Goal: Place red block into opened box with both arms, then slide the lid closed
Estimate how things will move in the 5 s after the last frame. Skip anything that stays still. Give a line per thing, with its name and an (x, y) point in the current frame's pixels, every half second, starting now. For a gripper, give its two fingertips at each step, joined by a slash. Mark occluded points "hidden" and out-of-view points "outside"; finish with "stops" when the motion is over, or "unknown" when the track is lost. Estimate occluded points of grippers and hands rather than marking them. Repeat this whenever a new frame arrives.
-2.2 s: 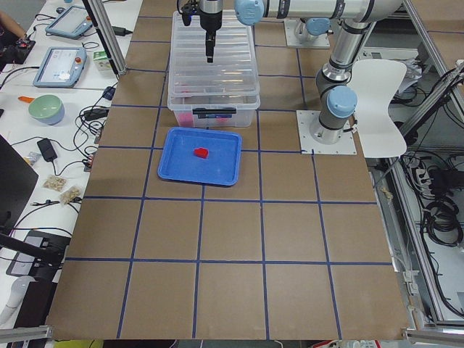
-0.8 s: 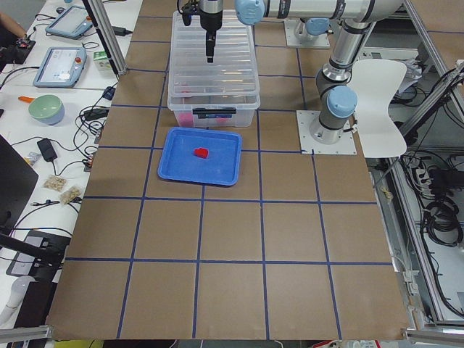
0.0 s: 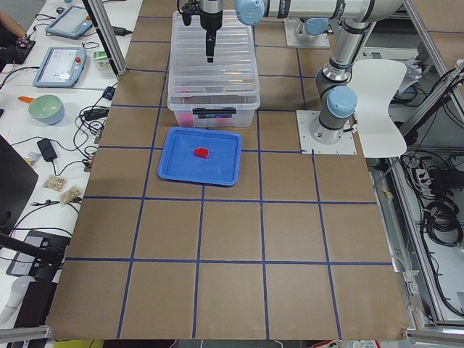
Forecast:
clear ribbed plastic lid: (213, 53) (213, 53) (213, 52) (213, 50) (213, 48) (213, 44) (213, 40) (213, 35) (213, 32) stops
robot's right gripper: (209, 9)/outside (212, 13)/(215, 3) (212, 15)/(214, 6) (211, 14)/(213, 4) (210, 11)/(212, 1) (210, 8)/outside (211, 4)/outside (212, 2)/outside outside outside outside

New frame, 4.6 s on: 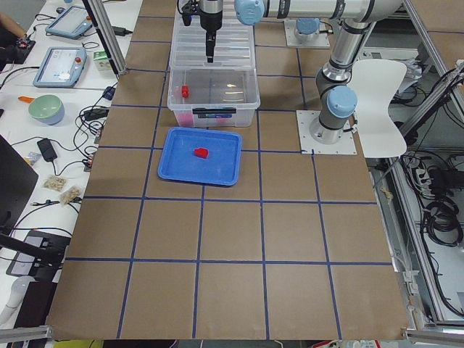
red block: (201, 152) (201, 152) (201, 152) (201, 152) (201, 152) (201, 152) (201, 152) (201, 152) (201, 137) (202, 116) (203, 95)
robot's left gripper: (211, 62)/(213, 48) (211, 62)/(213, 48) (210, 63)/(212, 48) (205, 87)/(209, 71) (203, 128)/(209, 110) (202, 152)/(208, 134) (202, 158)/(207, 140) (203, 157)/(206, 145) (198, 154)/(200, 147) (194, 129)/(196, 122) (202, 93)/(204, 87)

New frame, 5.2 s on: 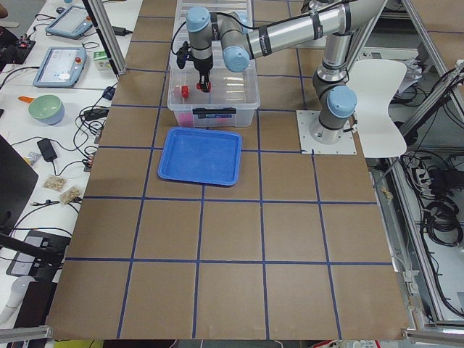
robot's left gripper: (207, 91)/(208, 85) (212, 96)/(213, 90) (214, 102)/(214, 96) (213, 107)/(214, 101) (213, 109)/(214, 103) (205, 106)/(207, 93) (202, 85)/(205, 70) (212, 63)/(215, 48) (209, 60)/(212, 45) stops

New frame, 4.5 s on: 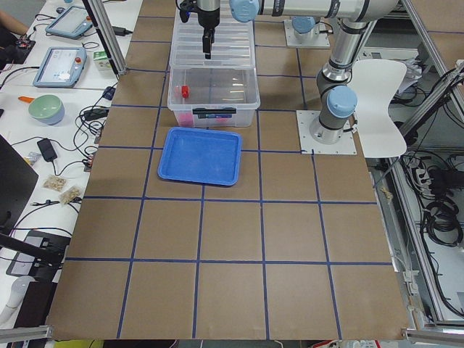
clear ribbed plastic lid: (213, 28) (213, 28) (213, 28) (213, 29) (213, 31) (213, 32) (213, 35) (213, 39) (213, 43) (213, 48) (213, 50)
robot's right gripper: outside outside outside outside outside outside (223, 0)/outside (222, 3)/outside (221, 5)/outside (221, 10)/(223, 1) (221, 13)/(224, 4)

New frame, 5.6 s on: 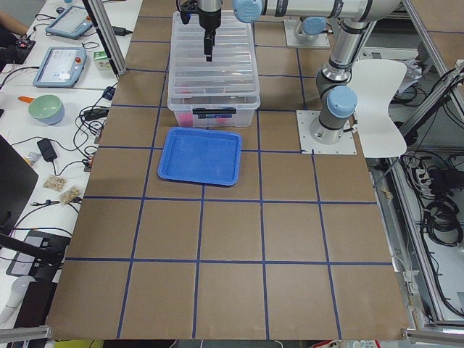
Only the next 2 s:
robot's right gripper: (221, 14)/(224, 5) (217, 2)/outside outside outside outside

